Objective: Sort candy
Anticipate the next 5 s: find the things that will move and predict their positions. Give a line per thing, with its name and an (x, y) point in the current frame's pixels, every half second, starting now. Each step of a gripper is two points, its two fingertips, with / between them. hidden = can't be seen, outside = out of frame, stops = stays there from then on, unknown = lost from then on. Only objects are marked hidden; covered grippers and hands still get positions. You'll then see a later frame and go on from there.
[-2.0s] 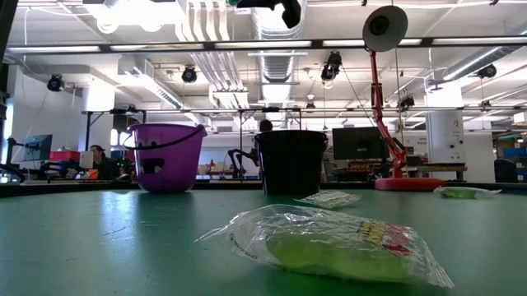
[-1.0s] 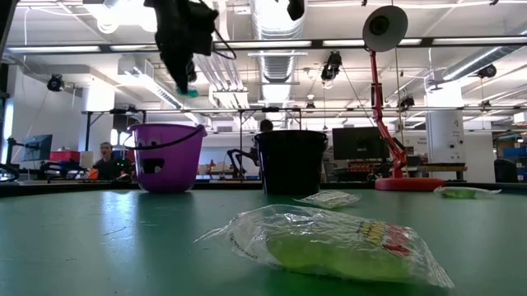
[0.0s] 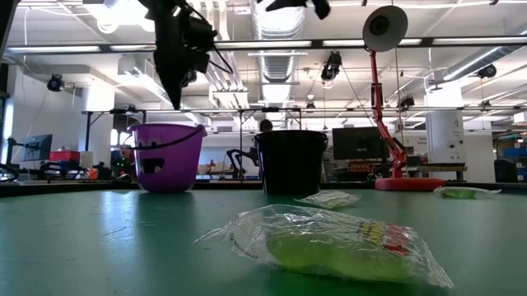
green candy in clear wrapper: (464, 192) (464, 192) (464, 192) (464, 192) (464, 192) (464, 192) (462, 192) (457, 191) (415, 155) (363, 108) (308, 50)
robot's left gripper: (175, 107)/(175, 105) (186, 90)/(186, 86) (188, 70)/(186, 63) (184, 49)/(181, 41) (183, 44)/(180, 36) (183, 44)/(180, 36) (185, 44)/(183, 36) (185, 44)/(183, 36) (185, 44)/(183, 36) (203, 41)/(201, 34) (212, 52)/(209, 46)
robot's right gripper: (256, 3)/(262, 10) (349, 60)/(354, 62) (392, 90)/(396, 89) (449, 134)/(449, 133) (460, 167)/(460, 165) (472, 186)/(471, 182) (467, 198)/(468, 194) (466, 200)/(466, 200) (437, 175)/(437, 174) (361, 105)/(361, 105) (302, 47)/(302, 47)

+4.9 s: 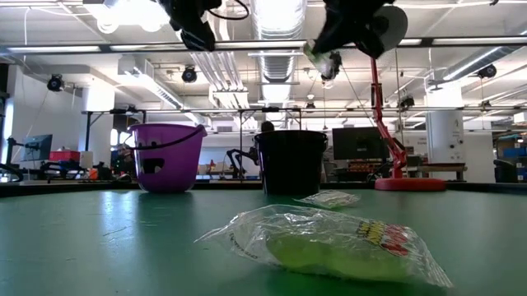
green candy in clear wrapper: (319, 58) (265, 20) (257, 37) (251, 39) (250, 40) (249, 42) (219, 67) (177, 100) (179, 113) hidden hidden
robot's left gripper: (211, 47)/(208, 41) (229, 68)/(224, 59) (248, 45)/(241, 33) (250, 43)/(244, 33) (248, 39)/(247, 38) (248, 39)/(248, 39) (210, 80)/(210, 80) (176, 97)/(176, 97) (176, 111)/(176, 109) (173, 98)/(173, 94) (149, 55)/(147, 47)
robot's right gripper: (315, 58)/(315, 58) (267, 21)/(267, 21) (255, 32)/(255, 32) (251, 42)/(252, 42) (251, 40)/(251, 40) (251, 40)/(253, 44) (257, 32)/(263, 42) (265, 37)/(270, 46) (268, 41)/(273, 50) (277, 42)/(282, 51) (288, 43)/(292, 52)

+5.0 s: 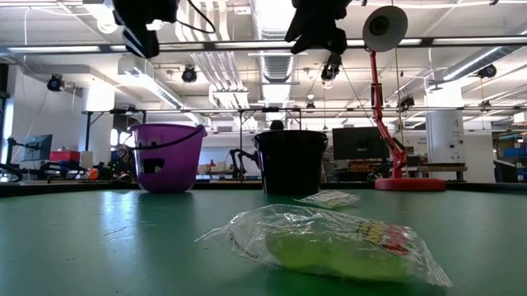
robot's left gripper: (149, 55)/(147, 47) (90, 42)/(84, 27) (24, 52)/(4, 31) outside outside outside outside outside outside outside outside
robot's right gripper: (288, 43)/(292, 52) (287, 38)/(293, 49) outside/(308, 6) outside outside outside outside stops

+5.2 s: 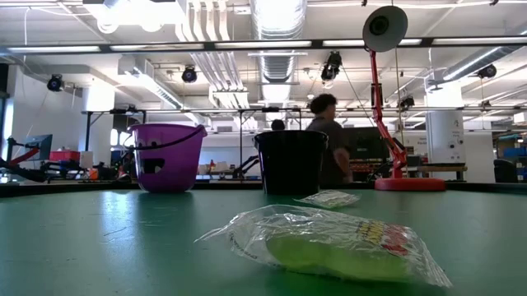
red candy packet: hidden hidden hidden hidden hidden (217, 2) (309, 20) (435, 12) hidden hidden hidden
robot's right gripper: outside outside outside outside outside outside (296, 19)/(296, 19) outside outside outside outside

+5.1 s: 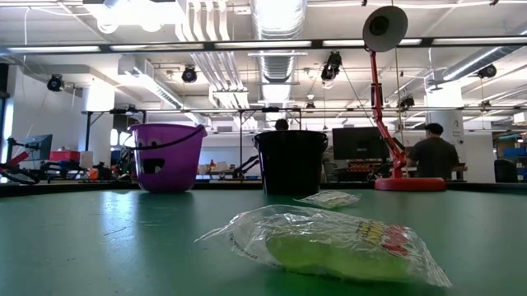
pale candy in clear wrapper: hidden hidden hidden hidden hidden hidden hidden hidden hidden (311, 5) (282, 3)
robot's left gripper: outside outside outside (179, 39)/(183, 39) (186, 62)/(191, 63) (194, 68)/(199, 68) (195, 67)/(199, 67) (205, 65)/(208, 63) (214, 42)/(213, 31) outside outside
robot's right gripper: outside outside outside outside outside outside outside outside (421, 107)/(421, 107) (319, 15)/(319, 15) (280, 8)/(281, 8)

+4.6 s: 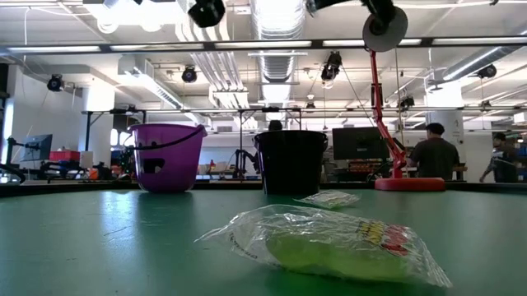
pale candy in clear wrapper: (311, 5) (281, 3) (275, 2) (269, 3) (268, 6) (267, 8) (266, 13) (261, 25) (242, 66) (223, 102) (199, 111)
robot's left gripper: outside outside outside (276, 8)/outside outside (273, 0)/outside (273, 3)/(272, 3) (272, 5)/(272, 5) (267, 34)/(267, 34) (227, 103)/(227, 103) (210, 103)/(210, 103)
robot's right gripper: (310, 12)/(310, 13) (279, 8)/(279, 8) (276, 10)/(276, 10) (267, 2)/(267, 3) (266, 11)/(267, 11) (267, 14)/(267, 14) (265, 19)/(266, 19) (258, 21)/(266, 29) (267, 10)/(277, 20) (295, 44)/(304, 47) (311, 66)/(319, 66)

